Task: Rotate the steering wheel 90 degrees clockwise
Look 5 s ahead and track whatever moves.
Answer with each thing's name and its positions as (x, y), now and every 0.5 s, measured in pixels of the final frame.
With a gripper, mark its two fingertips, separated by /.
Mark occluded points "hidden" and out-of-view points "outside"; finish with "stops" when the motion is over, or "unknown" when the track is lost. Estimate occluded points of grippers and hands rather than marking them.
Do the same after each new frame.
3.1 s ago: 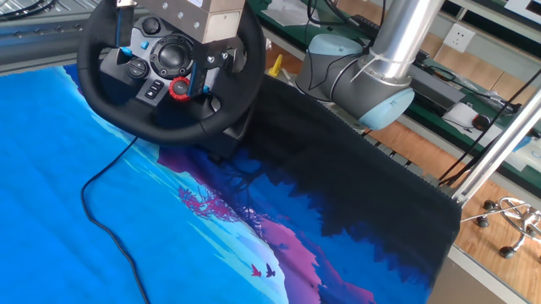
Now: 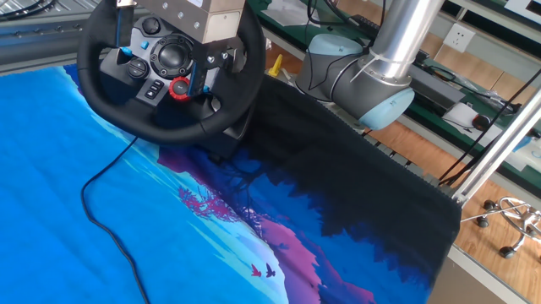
gripper: (355, 78)/(295, 41) (355, 78)/(295, 41) (355, 78)/(295, 41) (339, 55)/(335, 52) (366, 40)/(362, 38) (370, 37)/(366, 35) stops

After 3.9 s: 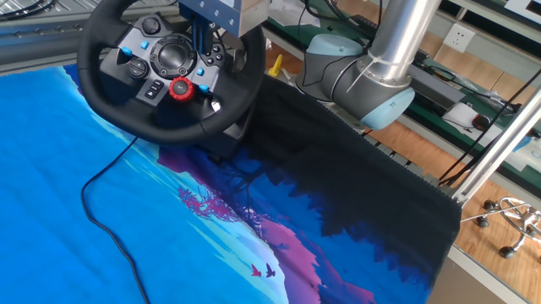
gripper: (371, 36)/(367, 34) (371, 37)/(367, 34) (371, 37)/(367, 34) (371, 36)/(367, 34) (371, 37)/(367, 34) (379, 26)/(375, 24) (385, 20)/(381, 18) (361, 44)/(357, 42) (356, 41)/(352, 39) (369, 34)/(365, 32) (383, 29)/(379, 27)

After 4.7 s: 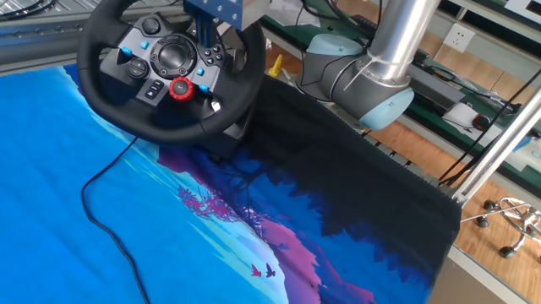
gripper: (376, 30)/(372, 28) (387, 29)/(383, 27) (404, 20)/(400, 18) (417, 2)/(412, 1) (406, 30)/(402, 29) (405, 48)/(400, 47) (410, 45)/(405, 44) (407, 54)/(402, 52) (399, 65)/(395, 63) (382, 71)/(378, 70) (371, 59)/(366, 57)

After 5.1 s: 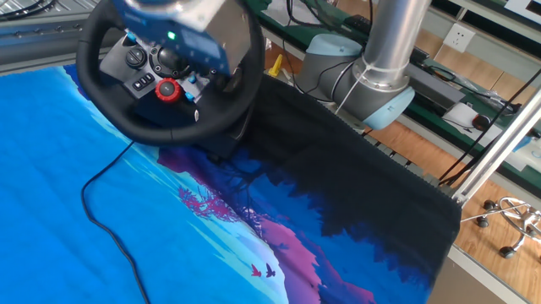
black steering wheel: (171, 60) (171, 60) (171, 60) (171, 60) (171, 60) (171, 60) (171, 60) (171, 60) (169, 64) (165, 70) (161, 75)
gripper: (372, 55)/(368, 54) (406, 26)/(402, 26) (455, 10)/(421, 9) (467, 1)/(399, 8) outside/(394, 9) (424, 3)/(408, 8) (432, 5)/(416, 11) (436, 20)/(431, 22) (439, 34)/(434, 36) (431, 58)/(426, 59) (422, 59)/(417, 61)

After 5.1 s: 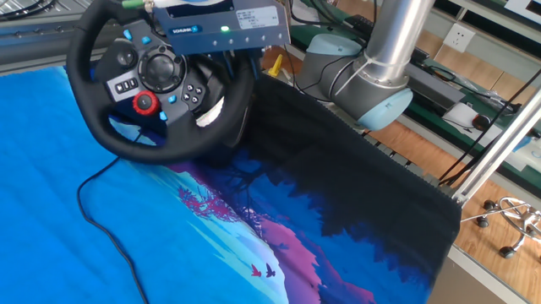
black steering wheel: (161, 76) (163, 73) (170, 62) (172, 60) (172, 60) (172, 60) (172, 60) (172, 60) (168, 65) (170, 63) (171, 60)
gripper: (426, 60)/(421, 61) (440, 60)/(405, 66) (443, 52)/(408, 58) (447, 32)/(413, 39) outside/(419, 4) outside outside outside outside/(375, 6) outside/(373, 7) outside/(383, 3)

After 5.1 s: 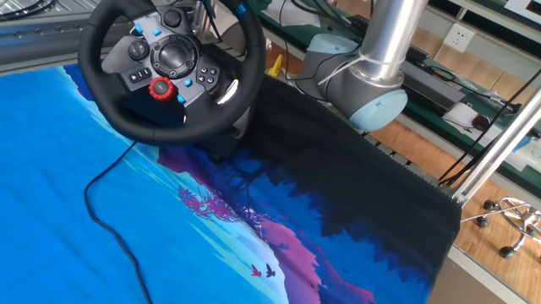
gripper: outside/(389, 1) outside/(393, 1) outside outside outside outside/(423, 1) (437, 12)/(432, 15) (440, 29)/(435, 32) (436, 42)/(431, 45) (431, 51)/(425, 53) (449, 40)/(415, 53)

